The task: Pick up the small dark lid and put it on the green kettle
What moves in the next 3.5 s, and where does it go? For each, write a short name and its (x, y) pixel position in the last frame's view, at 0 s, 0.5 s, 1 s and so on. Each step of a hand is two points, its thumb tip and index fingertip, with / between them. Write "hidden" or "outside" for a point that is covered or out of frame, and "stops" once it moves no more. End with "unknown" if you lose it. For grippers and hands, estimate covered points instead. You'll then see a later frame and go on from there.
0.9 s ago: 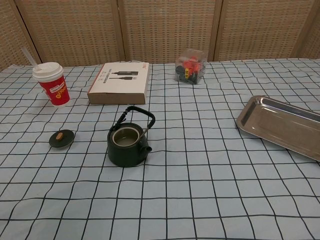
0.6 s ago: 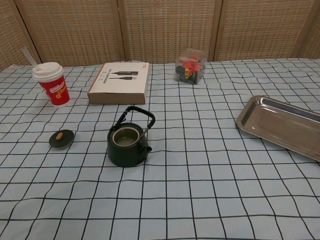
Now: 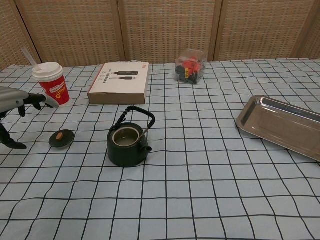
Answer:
small dark lid: (62, 139) (62, 139) (62, 139) (62, 137) (68, 126) (94, 106) (116, 116) (121, 129)
robot hand: (26, 148)/(58, 106) (52, 150)/(80, 121) (54, 151)/(78, 125) (56, 149)/(75, 126) (63, 138)/(78, 117) (88, 120)/(104, 96) (110, 130)/(124, 108) (114, 141)/(128, 122)

